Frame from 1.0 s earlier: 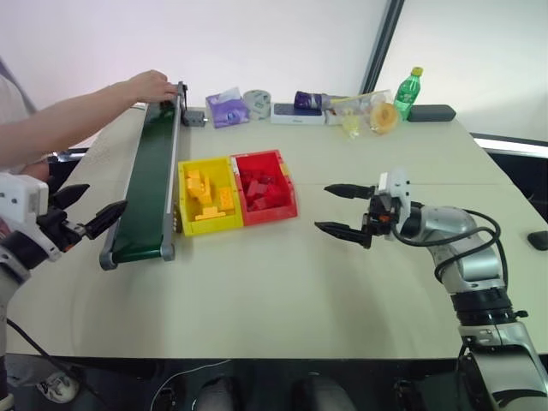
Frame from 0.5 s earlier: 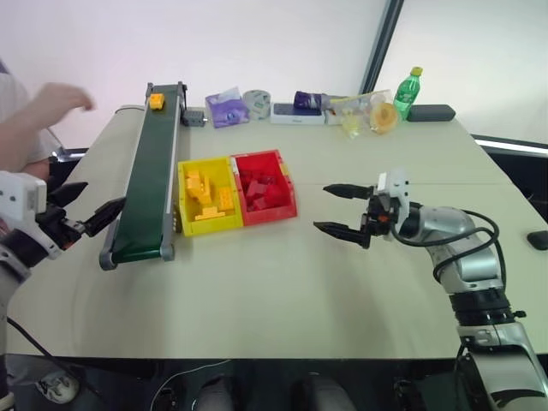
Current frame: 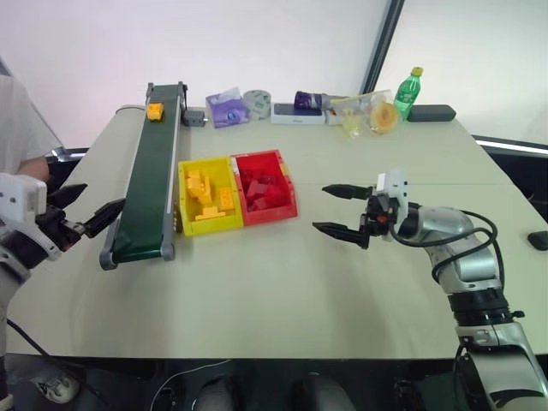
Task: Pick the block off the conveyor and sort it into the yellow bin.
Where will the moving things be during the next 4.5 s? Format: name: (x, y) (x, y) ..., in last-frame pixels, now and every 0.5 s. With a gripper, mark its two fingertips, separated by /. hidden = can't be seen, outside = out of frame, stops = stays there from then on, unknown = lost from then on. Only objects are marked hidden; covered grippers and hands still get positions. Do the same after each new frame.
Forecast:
yellow toy block: (155, 111) (152, 125) (150, 139) (148, 154) (142, 171) (137, 190) (145, 184) (174, 167) (204, 183) (206, 196)
left gripper: (87, 185)/(125, 199) (79, 184)/(121, 197) (81, 183)/(122, 195) (76, 175)/(119, 178) (100, 188)/(141, 188) (114, 194)/(150, 191) (131, 182)/(157, 182) (164, 164)/(188, 165) (182, 169)/(210, 169) (164, 170)/(201, 169)

